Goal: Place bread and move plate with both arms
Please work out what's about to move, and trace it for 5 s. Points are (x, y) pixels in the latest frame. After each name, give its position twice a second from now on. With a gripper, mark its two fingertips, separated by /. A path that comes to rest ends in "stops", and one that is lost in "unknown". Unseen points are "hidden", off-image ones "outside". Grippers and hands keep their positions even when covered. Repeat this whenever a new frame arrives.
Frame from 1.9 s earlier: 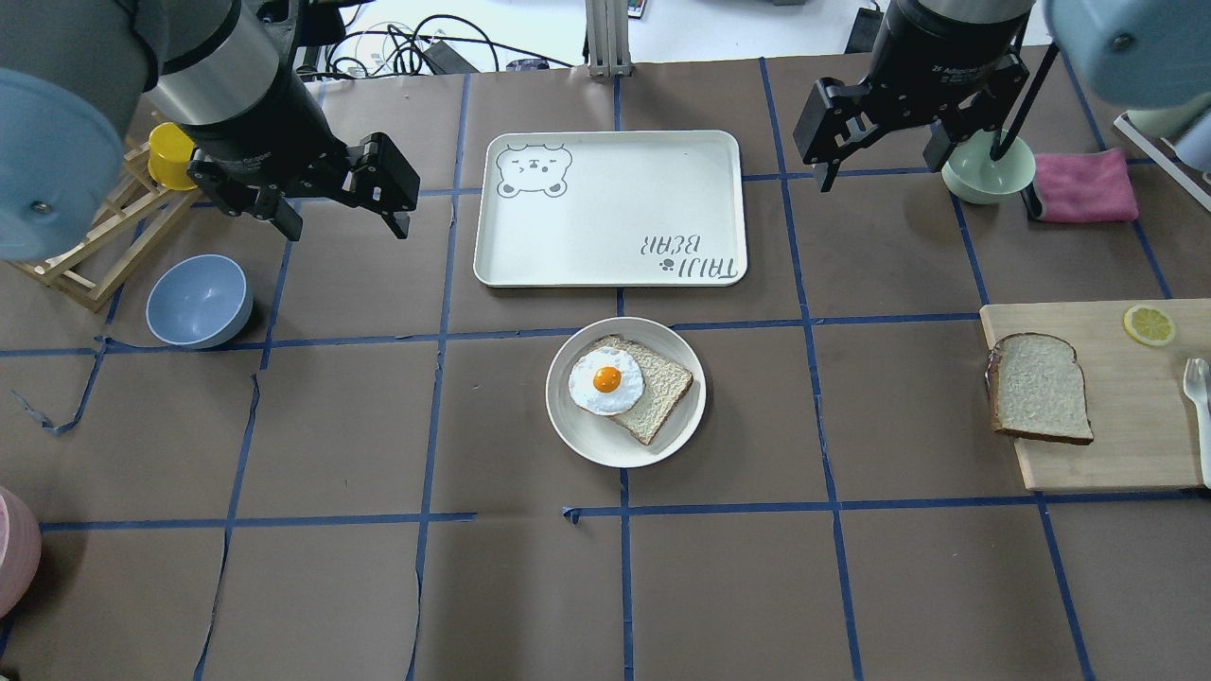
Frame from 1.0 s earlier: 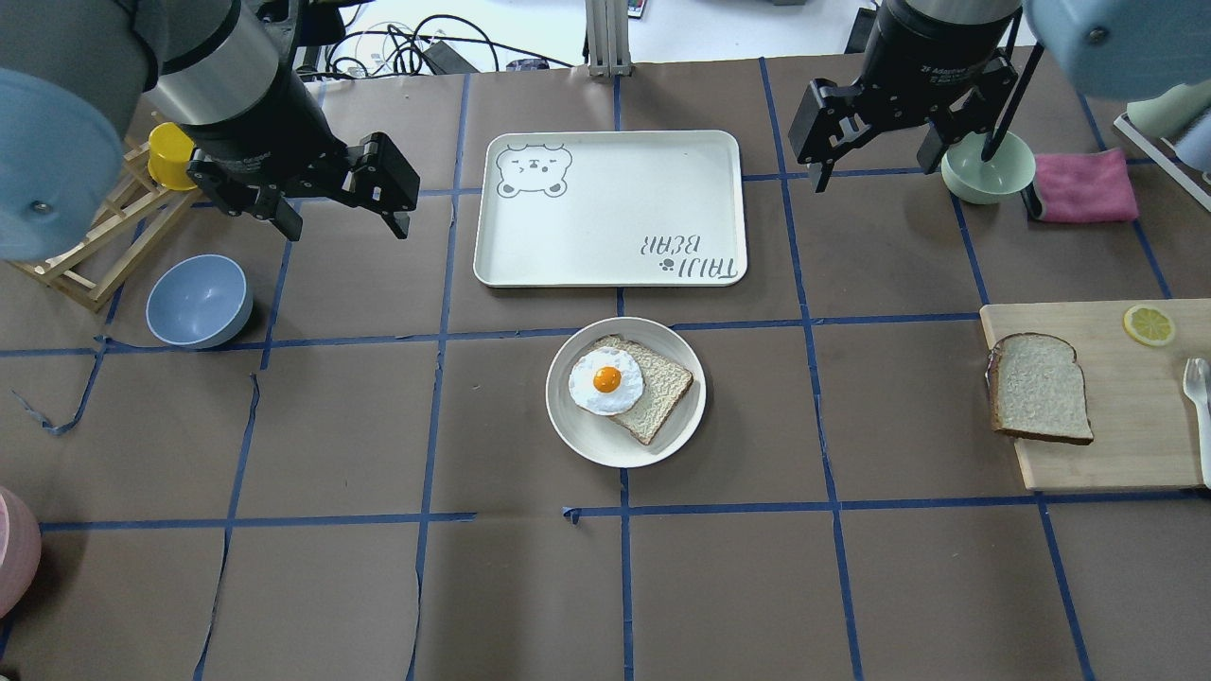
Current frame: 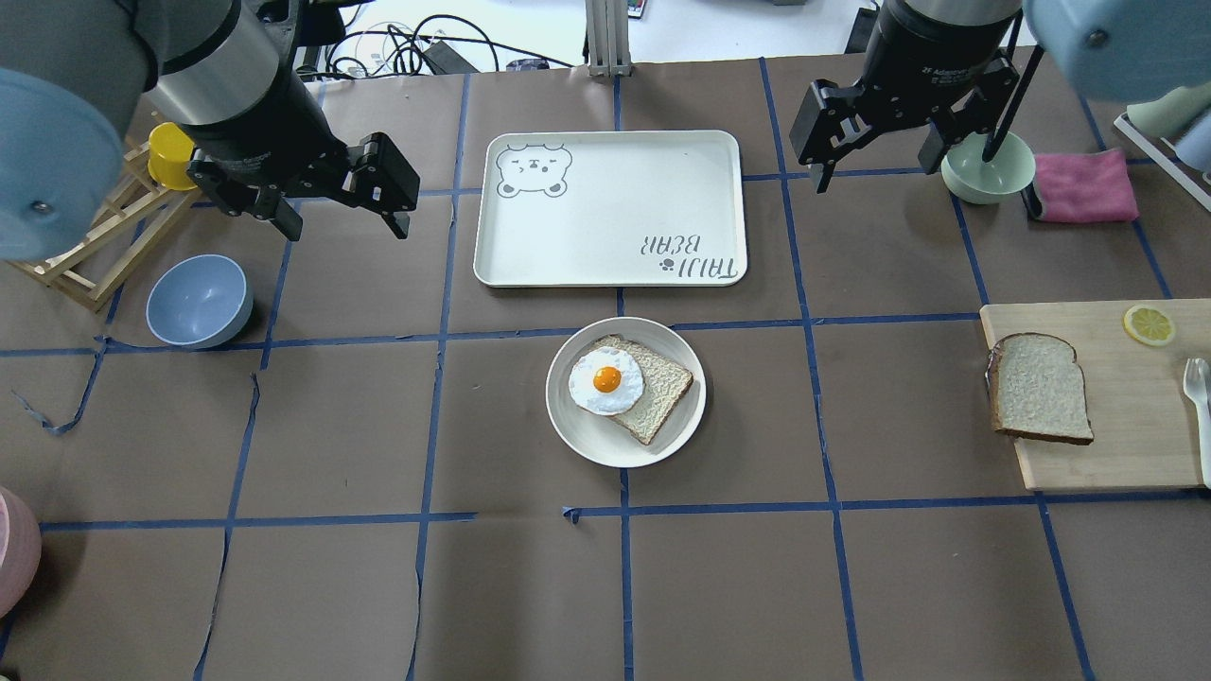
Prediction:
robot's right gripper: (821, 184)/(921, 168) (826, 204)/(924, 188) (900, 306)/(989, 290) (957, 394)/(1041, 387) (959, 412)/(1041, 409) (966, 411)/(1040, 407) (982, 414)/(1032, 411) (995, 414)/(1027, 412) (1000, 412)/(1005, 412) (985, 380)/(991, 380) (905, 320)/(912, 319)

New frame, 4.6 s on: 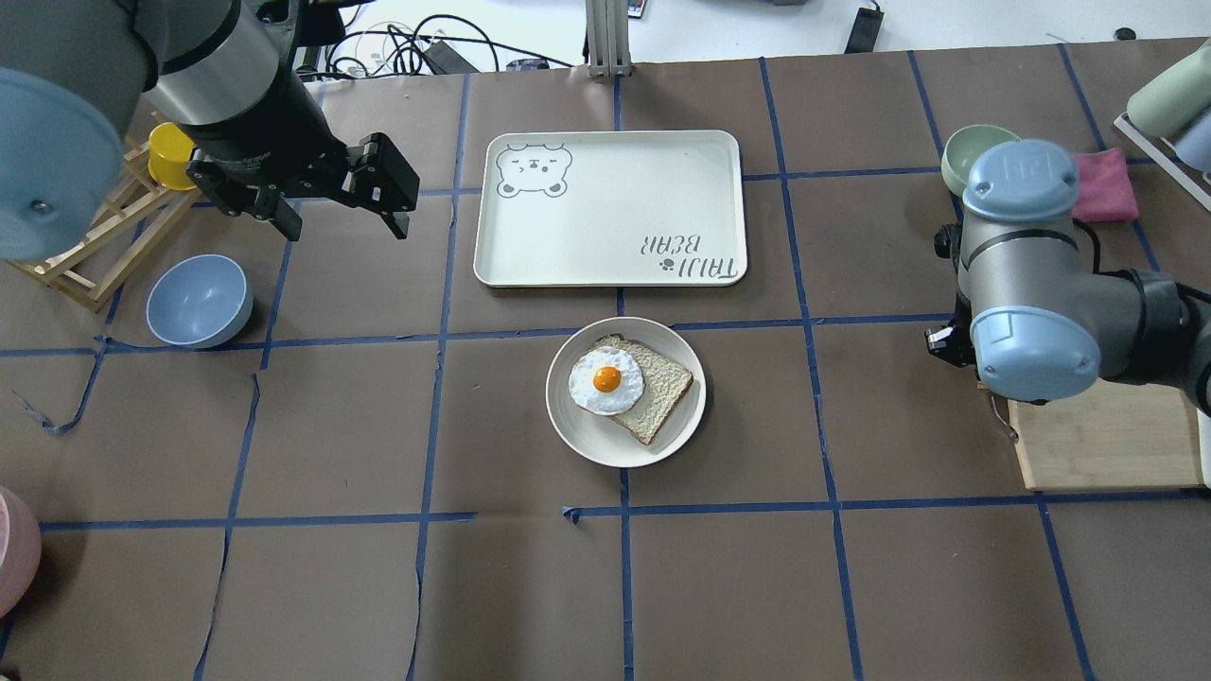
robot's left gripper: (302, 233)/(400, 230) (302, 233)/(400, 230) (302, 233)/(400, 230) (302, 233)/(400, 230) (302, 233)/(400, 230) (302, 233)/(400, 230) (302, 233)/(400, 230) (314, 235)/(410, 230) (413, 288)/(498, 272) (480, 386)/(551, 365) (505, 433)/(562, 411)
robot's right gripper: (981, 372)/(987, 371) (888, 316)/(894, 315) (742, 328)/(748, 328) (639, 365)/(644, 365) (622, 377)/(627, 378) (601, 358)/(631, 366) (604, 314)/(682, 326) (736, 231)/(826, 223) (810, 169)/(906, 147) (844, 193)/(936, 168) (849, 198)/(941, 173)

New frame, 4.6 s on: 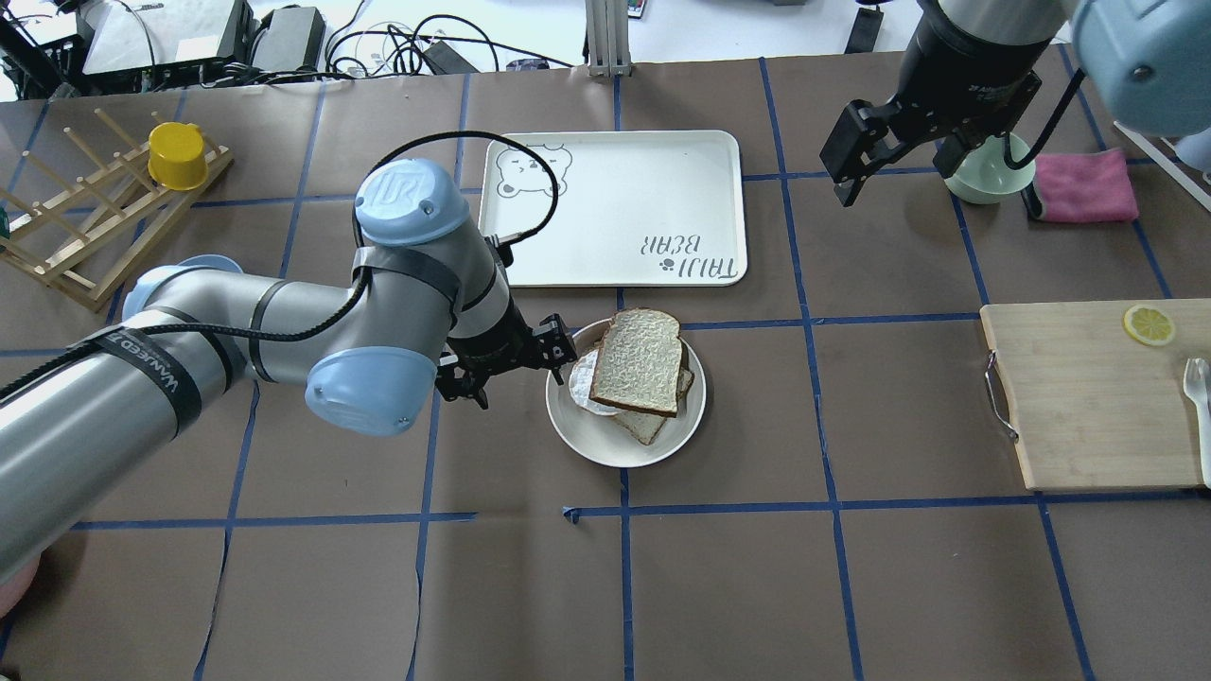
bread slice with dark crust: (638, 361) (636, 361) (634, 361) (636, 348) (638, 330) (638, 303) (635, 248) (638, 192) (630, 180) (619, 180) (619, 181)
round white plate: (626, 392) (624, 392) (621, 392) (621, 377) (621, 358) (619, 330) (616, 276) (620, 218) (614, 203) (603, 204) (601, 204)
fried egg: (605, 380) (604, 380) (602, 380) (602, 365) (602, 345) (600, 317) (595, 265) (600, 207) (595, 195) (584, 197) (582, 198)
pale bread slice: (638, 390) (635, 390) (633, 390) (632, 375) (632, 356) (631, 328) (627, 274) (631, 216) (623, 201) (613, 202) (612, 202)
robot's left gripper: (484, 397)/(553, 375) (510, 435)/(564, 414) (526, 432)/(563, 416) (544, 424)/(547, 422) (543, 403)/(546, 402) (543, 353)/(546, 351) (540, 307)/(542, 306) (550, 240)/(552, 239) (541, 229)/(543, 227) (533, 234)/(538, 230) (503, 229)/(549, 202)
robot's right gripper: (845, 196)/(937, 171) (849, 197)/(942, 172) (858, 179)/(962, 162) stops

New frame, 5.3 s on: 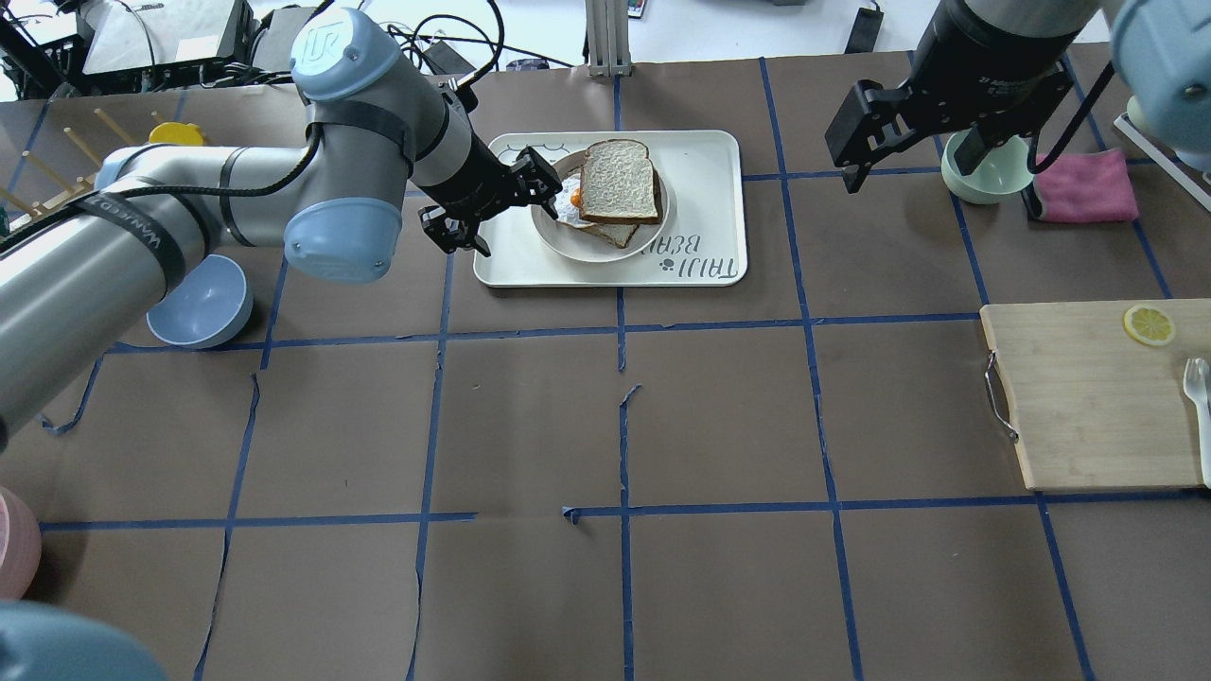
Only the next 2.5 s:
robot's left gripper: (486, 251)/(548, 217) (456, 333)/(533, 302) (374, 344)/(470, 336) (287, 289)/(384, 286) (273, 282)/(371, 277) (271, 280)/(368, 275)

